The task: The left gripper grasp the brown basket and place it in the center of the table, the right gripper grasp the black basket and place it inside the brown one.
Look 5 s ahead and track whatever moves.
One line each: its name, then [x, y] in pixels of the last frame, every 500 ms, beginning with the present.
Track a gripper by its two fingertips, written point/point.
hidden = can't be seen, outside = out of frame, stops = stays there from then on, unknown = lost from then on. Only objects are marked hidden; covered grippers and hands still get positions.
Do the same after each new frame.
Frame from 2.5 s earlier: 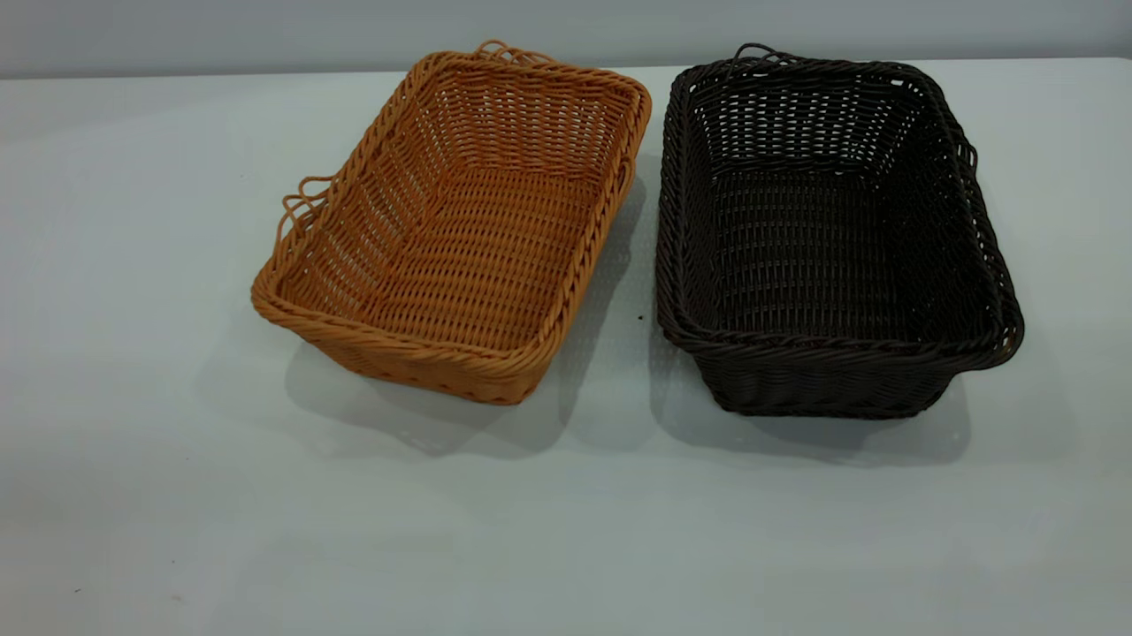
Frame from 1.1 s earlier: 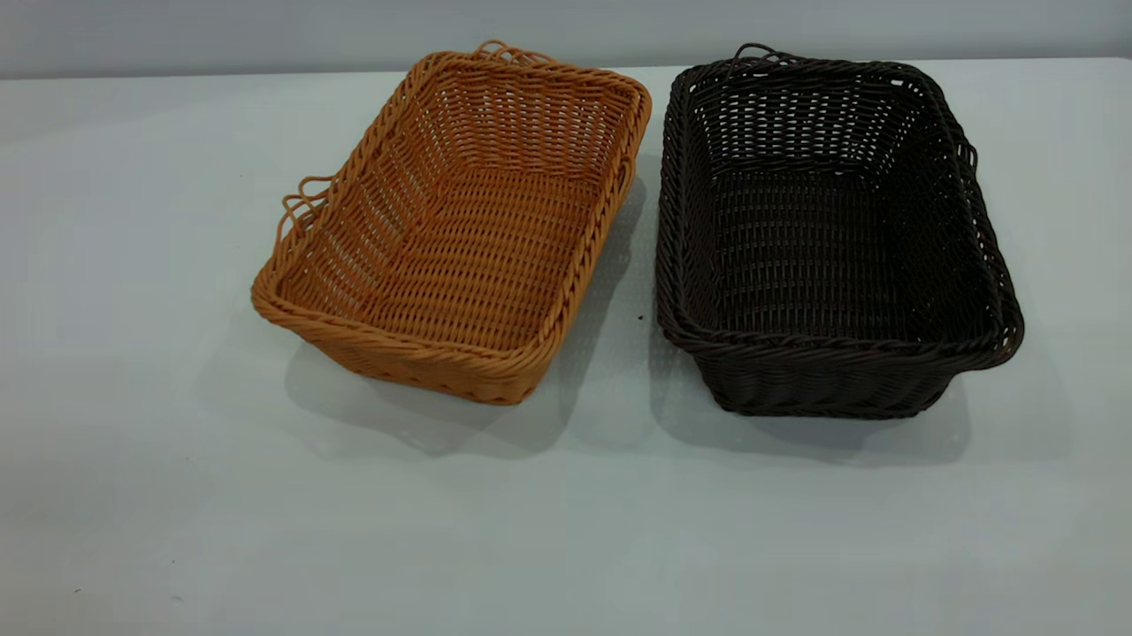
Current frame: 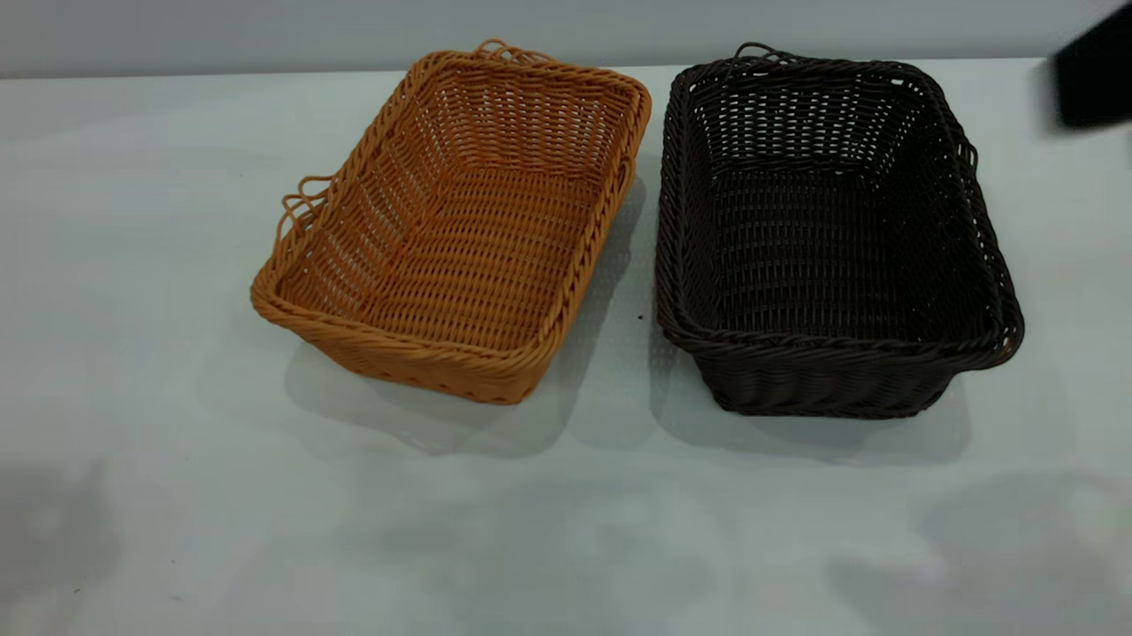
brown wicker basket: [456, 226] [456, 226] [456, 226] [456, 226] [456, 226] [456, 226] [456, 226] [456, 226] [446, 224] [464, 234] [525, 260]
black wicker basket: [830, 237] [830, 237] [830, 237] [830, 237] [830, 237] [830, 237] [827, 233] [822, 224] [813, 173] [841, 84] [901, 42]
robot's left gripper: outside outside outside outside [84, 87]/[171, 94] [321, 154]/[386, 167] [338, 207]/[390, 218] [346, 199]/[391, 209] [357, 200]/[366, 202] [383, 182]/[390, 188] [536, 173]/[537, 183]
robot's right gripper: [1051, 134]/[1124, 168] [686, 300]/[774, 375] [679, 333]/[733, 423] [781, 313]/[819, 397] [822, 338]/[858, 420] [832, 336]/[868, 418] [841, 330]/[867, 385] [832, 365]/[859, 416] [860, 348]/[865, 359] [940, 119]/[948, 129] [1031, 12]/[1039, 22]

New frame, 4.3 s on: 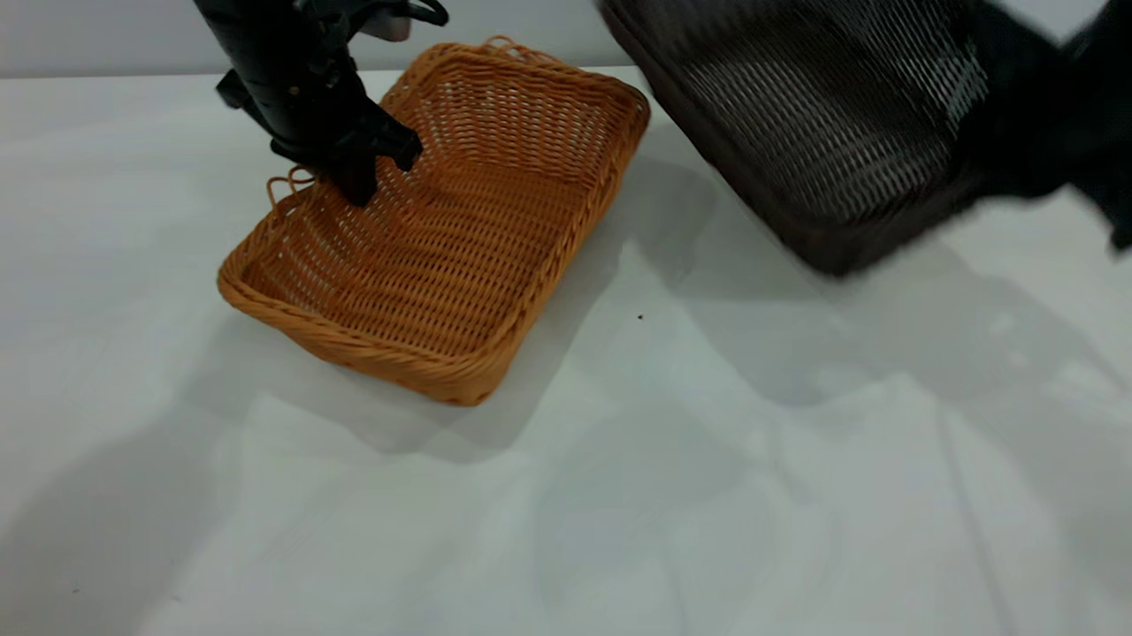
brown wicker basket: [437, 223] [498, 249] [547, 271] [554, 275] [555, 276] [555, 276] [555, 276] [555, 279] [559, 279] stops
black wicker basket: [815, 102] [875, 60] [926, 24] [947, 15] [963, 7] [729, 99] [515, 188] [519, 202] [536, 212] [553, 222] [566, 230]
robot's left gripper: [351, 192]/[359, 195] [490, 171]/[492, 180] [561, 182]/[562, 191] [576, 155]/[579, 200] outside/[459, 16] outside outside outside outside outside outside
robot's right gripper: [938, 211]/[946, 221] [1017, 43]/[1024, 53] outside outside outside [787, 102]/[797, 108] [725, 192]/[735, 195] [727, 195]/[742, 201] [771, 188]/[789, 195] [812, 154]/[851, 164] outside

